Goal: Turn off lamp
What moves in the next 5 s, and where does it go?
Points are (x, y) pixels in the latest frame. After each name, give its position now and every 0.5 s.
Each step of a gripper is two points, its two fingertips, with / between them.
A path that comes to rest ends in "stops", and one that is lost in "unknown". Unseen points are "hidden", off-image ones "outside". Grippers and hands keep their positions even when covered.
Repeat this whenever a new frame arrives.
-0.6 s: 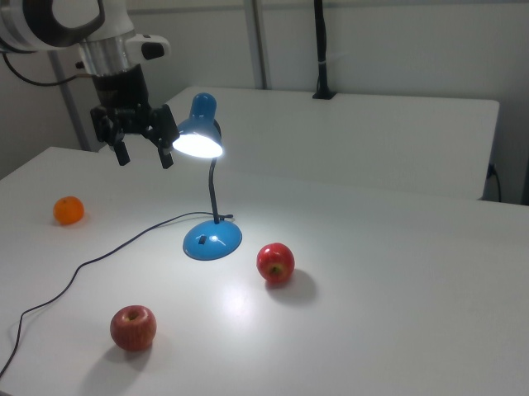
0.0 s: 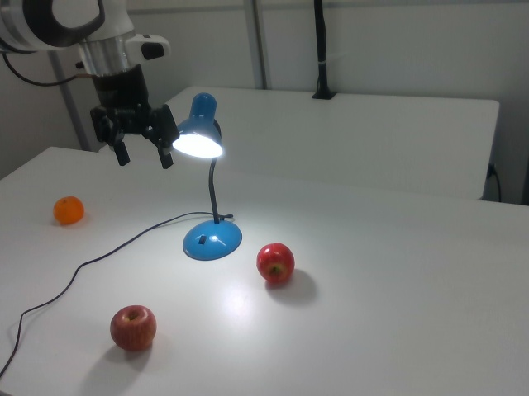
gripper: (168, 166)/(129, 164) (165, 168)/(132, 166) (150, 172)/(149, 172) (160, 186)/(160, 186) (174, 216)/(173, 216) (192, 235)/(192, 235) (194, 236)/(194, 236) (196, 241)/(196, 241) stops

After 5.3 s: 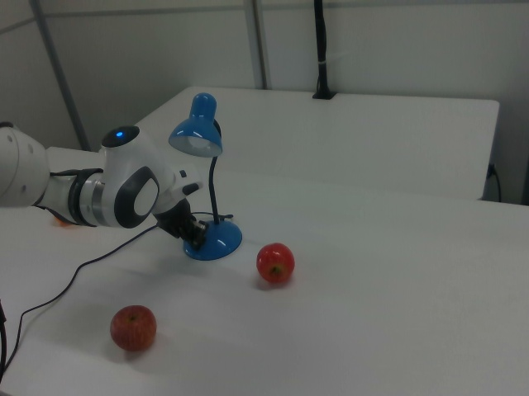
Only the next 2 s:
gripper: (199, 247)/(199, 247) (192, 259)/(192, 259) (171, 227)/(171, 227) (148, 174)/(146, 173) (165, 171)/(137, 169)

